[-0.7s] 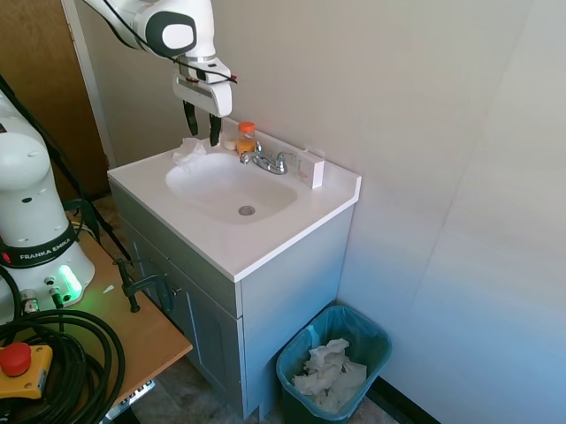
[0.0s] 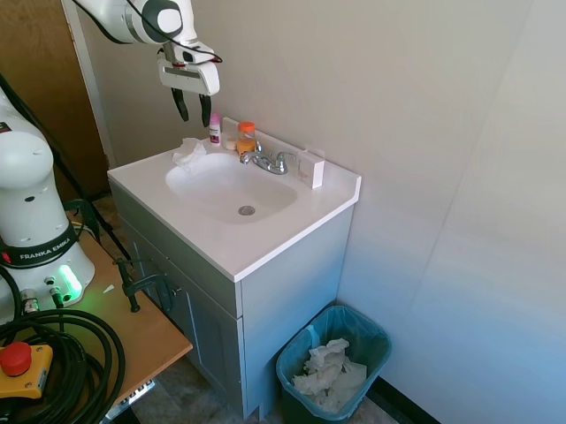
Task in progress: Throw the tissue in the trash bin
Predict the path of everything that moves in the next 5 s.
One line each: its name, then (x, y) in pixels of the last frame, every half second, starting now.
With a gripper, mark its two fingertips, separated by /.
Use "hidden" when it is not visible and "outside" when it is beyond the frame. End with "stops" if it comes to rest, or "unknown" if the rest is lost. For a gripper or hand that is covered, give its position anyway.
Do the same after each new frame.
crumpled white tissue: (189, 153) (189, 153) (189, 153) (188, 153) (187, 154) (187, 152) (218, 127) (263, 115) (330, 178) (341, 230) (355, 260)
robot gripper with black fingers: (186, 121)/(206, 126) (185, 133)/(204, 138) (184, 146)/(202, 150) (185, 147)/(200, 151) (189, 148)/(198, 152) (193, 148)/(197, 149) (224, 122)/(226, 123) (268, 109)/(269, 110) (328, 167)/(330, 170) (343, 223)/(344, 226) (361, 258)/(363, 261)

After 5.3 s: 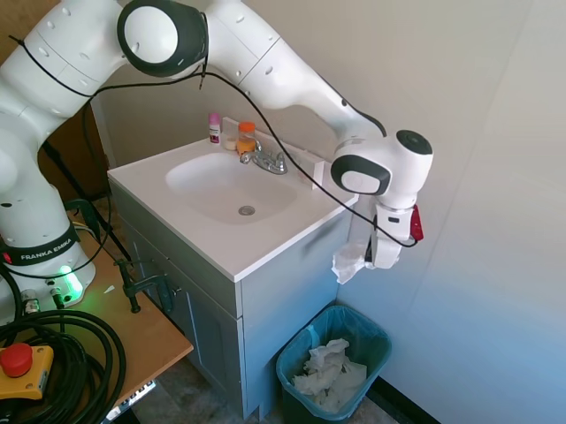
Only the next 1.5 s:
crumpled white tissue: (360, 259) (355, 289) (324, 369) (325, 370)
robot gripper with black fingers: (367, 259)/(369, 261) (366, 255)/(368, 263) (367, 235)/(370, 253) (369, 204)/(374, 229)

